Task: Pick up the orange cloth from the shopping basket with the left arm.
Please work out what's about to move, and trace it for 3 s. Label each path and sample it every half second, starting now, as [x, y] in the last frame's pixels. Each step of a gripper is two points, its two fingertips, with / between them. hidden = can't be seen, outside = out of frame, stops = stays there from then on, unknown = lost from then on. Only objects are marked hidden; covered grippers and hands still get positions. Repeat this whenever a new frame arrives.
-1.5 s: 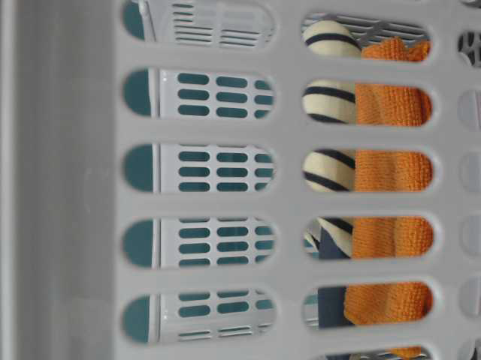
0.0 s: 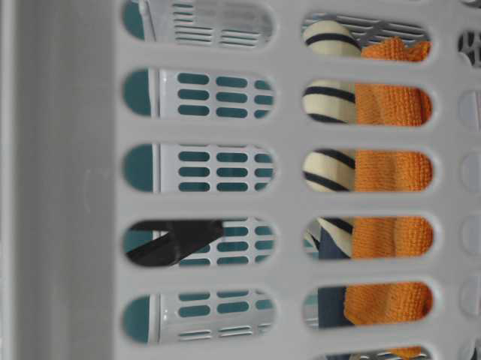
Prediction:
orange cloth: [393, 195] [393, 195] [399, 197] [381, 200] hidden hidden hidden
black robot gripper: [223, 229]/[214, 209] [383, 213]/[354, 201] [439, 218]/[422, 203] [413, 214]/[396, 205] outside outside outside

